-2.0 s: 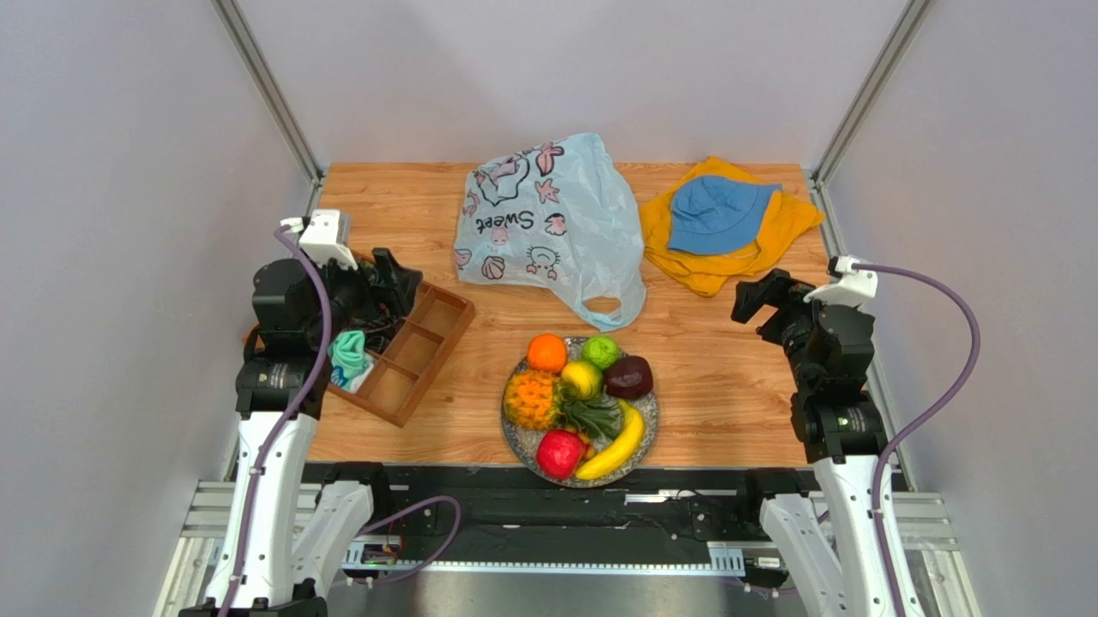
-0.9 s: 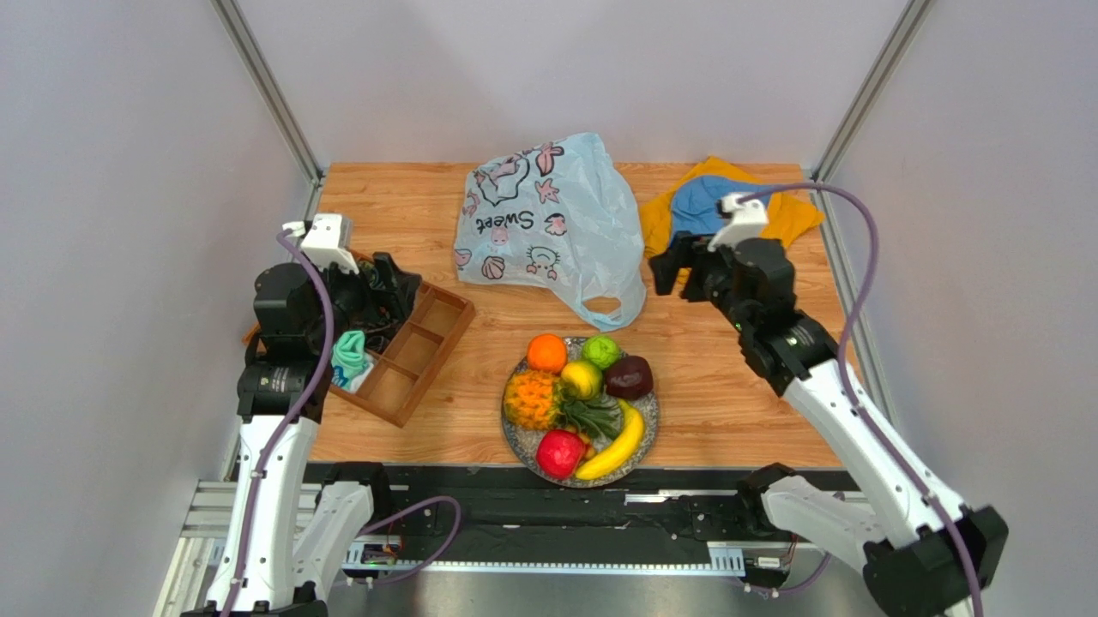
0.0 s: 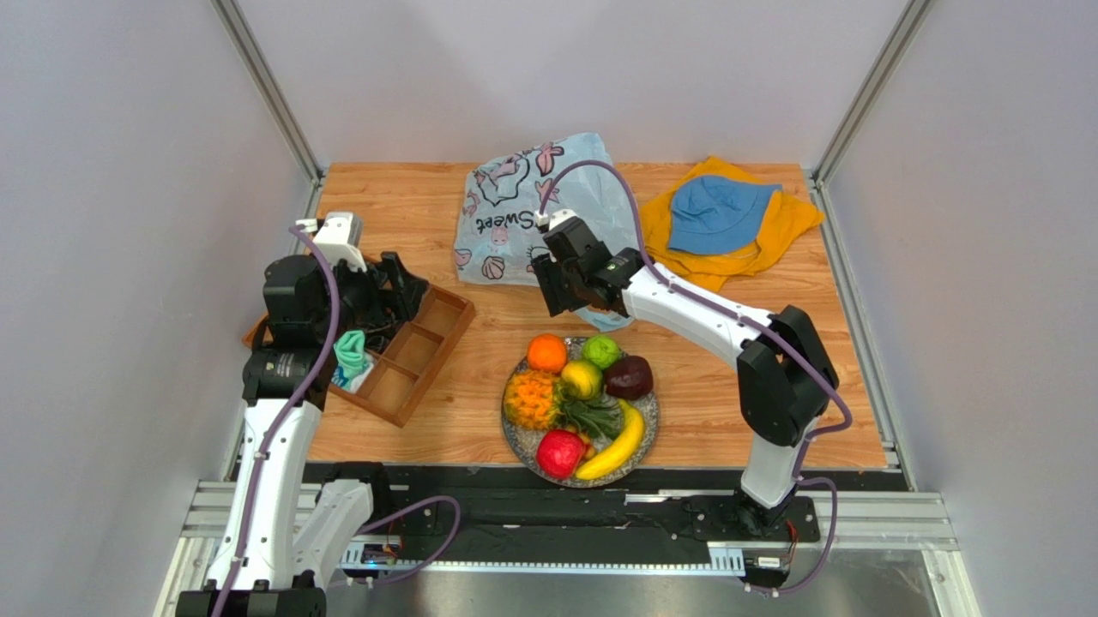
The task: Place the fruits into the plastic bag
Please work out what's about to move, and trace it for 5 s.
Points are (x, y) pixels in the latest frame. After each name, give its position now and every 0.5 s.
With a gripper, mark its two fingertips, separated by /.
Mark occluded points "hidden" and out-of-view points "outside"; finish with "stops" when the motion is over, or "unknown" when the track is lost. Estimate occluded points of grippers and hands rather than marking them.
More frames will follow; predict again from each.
light blue plastic bag: (552, 223) (552, 223) (552, 217) (549, 198) (551, 215) (555, 232) (569, 247) (575, 249) (583, 250) (590, 254) (590, 260)
robot's left gripper: (381, 279)/(425, 281) (384, 280)/(428, 282) (388, 281)/(430, 283) (390, 281)/(432, 284) (396, 274)/(436, 280) (488, 291)/(524, 299) (507, 277)/(539, 274) (528, 286)/(559, 280) (541, 286)/(572, 278) (550, 276)/(566, 271) (559, 278)/(559, 278)
robot's right gripper: (554, 300)/(580, 290) (564, 313)/(587, 305) (576, 311)/(590, 307) (579, 286)/(580, 286) (561, 210)/(562, 210) (562, 226)/(562, 226) (559, 224)/(559, 224) (556, 227)/(556, 227) (552, 234)/(552, 234) (548, 241)/(548, 241) (554, 248)/(554, 248)

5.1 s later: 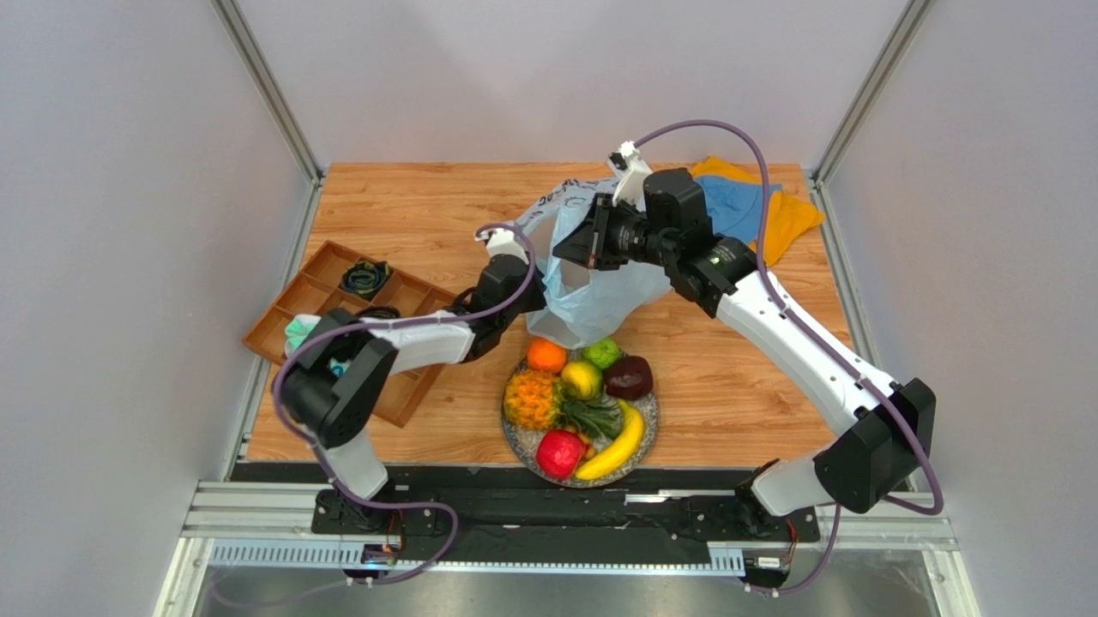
light blue plastic bag: (590, 260) (555, 248) (527, 273) (517, 272) (518, 273) (525, 274) (526, 274) (530, 269) (556, 246) stops
robot's left gripper: (553, 279)/(553, 279) (503, 254)/(503, 254) (482, 320)/(485, 320) (457, 325)/(486, 326) (445, 265)/(485, 259) (455, 284)/(494, 277) (466, 279)/(496, 271) (480, 265)/(480, 265) (497, 252)/(497, 252) (507, 270)/(507, 270) (509, 273)/(509, 273)
robot's right gripper: (558, 248)/(558, 248) (597, 232)/(598, 232) (584, 247)/(584, 247) (553, 272)/(553, 272) (551, 272)/(551, 272) (550, 273)/(551, 273) (550, 275)/(551, 275) (555, 277)/(555, 277) (617, 213)/(617, 213) (594, 218)/(625, 220) (601, 202)/(639, 202)

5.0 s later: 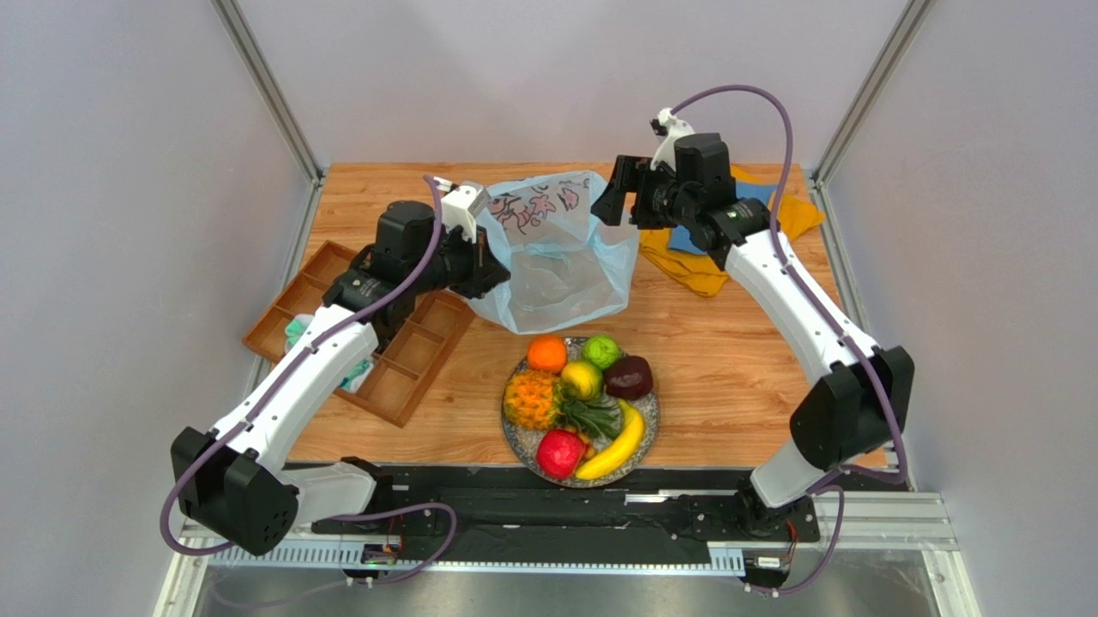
light blue plastic bag: (554, 252) (556, 269) (558, 274) stops
dark purple fruit: (628, 377) (628, 377) (628, 377) (628, 377) (628, 378) (629, 384) (631, 387) (632, 383) (608, 385) (554, 284) (557, 274)
robot's right gripper: (596, 208)/(634, 209) (632, 267)/(671, 269) (640, 335)/(677, 341) (631, 362)/(666, 376) (619, 364)/(656, 377) (614, 364)/(650, 375) (618, 367)/(645, 376) (630, 360)/(658, 368) (602, 366)/(629, 360) (545, 274)/(575, 265) (545, 263)/(576, 255)

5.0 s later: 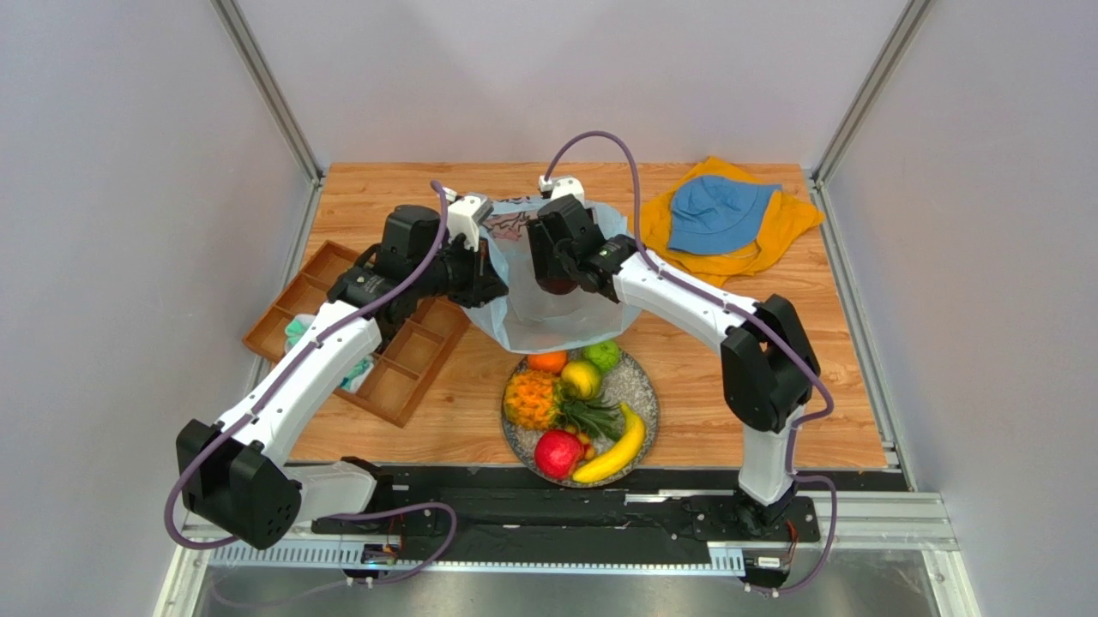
dark purple fruit: (558, 274) (569, 295) stops
yellow banana: (618, 451) (618, 451) (618, 451) (618, 451) (618, 451) (618, 451) (618, 451) (618, 451) (618, 451) (627, 446) (620, 428)
robot's right gripper: (545, 259)/(576, 252) (549, 264)/(588, 255) (541, 267)/(578, 257) (512, 295)/(541, 270) (546, 312)/(577, 288) (594, 356)/(628, 346) (627, 396)/(655, 395) (623, 426)/(649, 428) (624, 431)/(650, 433) (632, 425)/(649, 426) (652, 392)/(671, 391)

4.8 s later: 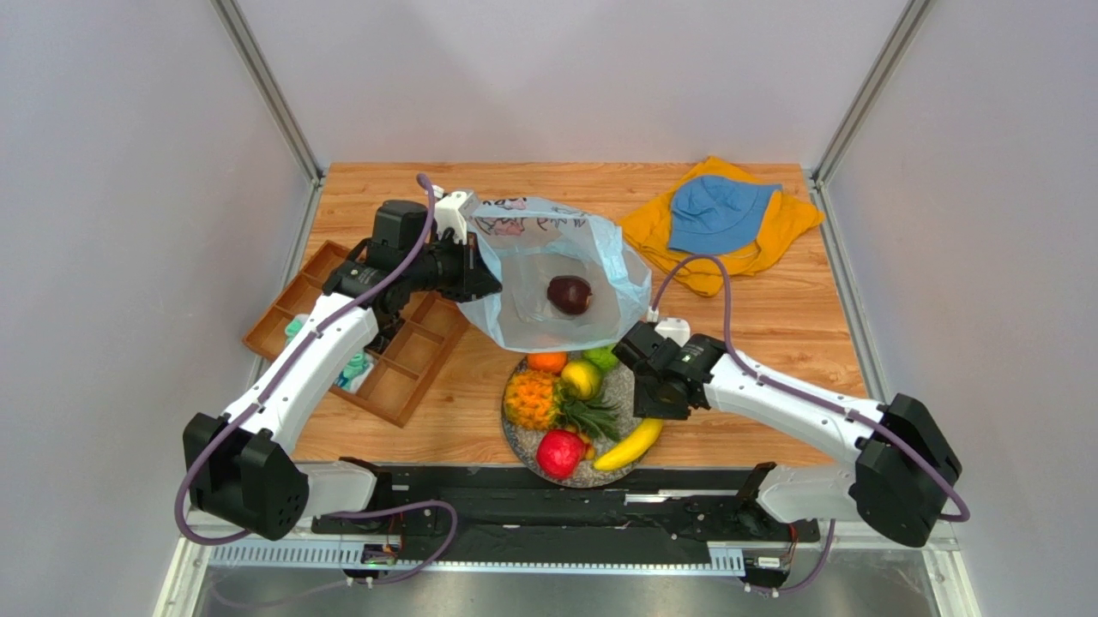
yellow banana: (637, 439) (604, 418) (568, 369) (549, 298) (555, 282) (543, 297) (533, 309) stops
robot's right gripper: (644, 413)/(662, 414) (633, 387)/(650, 382) (538, 343)/(551, 336) (553, 265)/(568, 265) (566, 250)/(583, 249) (559, 264)/(579, 262) (553, 264)/(584, 260) (540, 264)/(571, 256) (524, 283)/(550, 269) (556, 335)/(576, 318) (604, 371)/(625, 365)

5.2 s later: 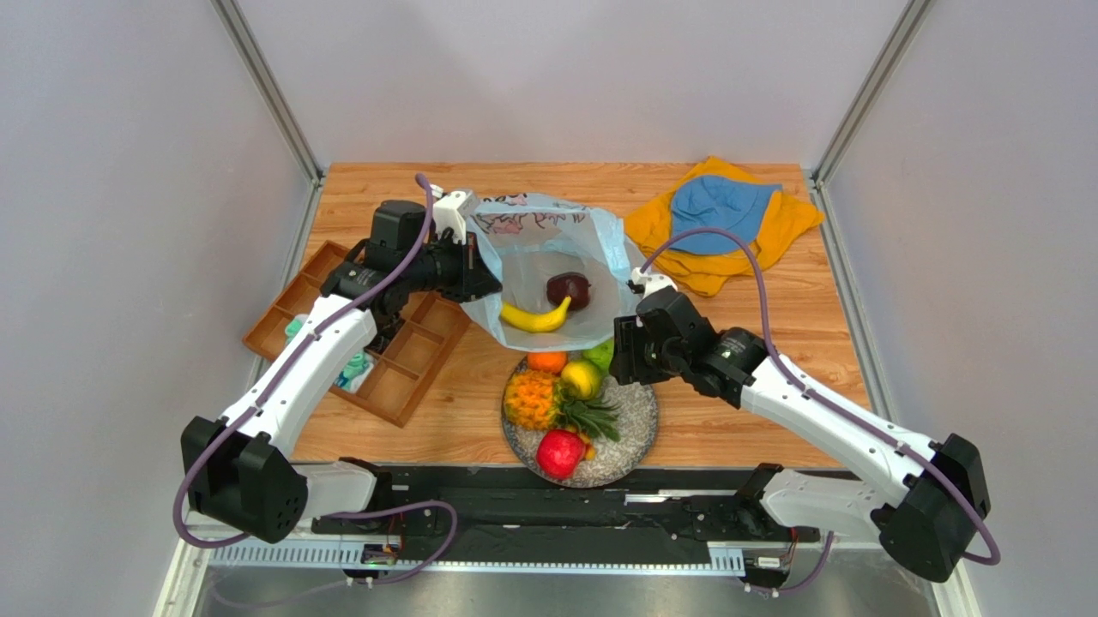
green apple: (600, 355) (599, 355) (599, 355) (600, 356) (607, 355) (620, 340) (608, 332) (546, 304) (557, 276) (551, 288) (537, 297)
robot's right gripper: (612, 369)/(634, 366) (601, 352)/(636, 353) (585, 342)/(623, 344) (586, 345)/(617, 347) (595, 345)/(622, 345) (611, 329)/(639, 328) (598, 336)/(626, 328) (525, 298)/(551, 287) (544, 267)/(571, 261) (533, 288)/(560, 282) (529, 290)/(564, 282)

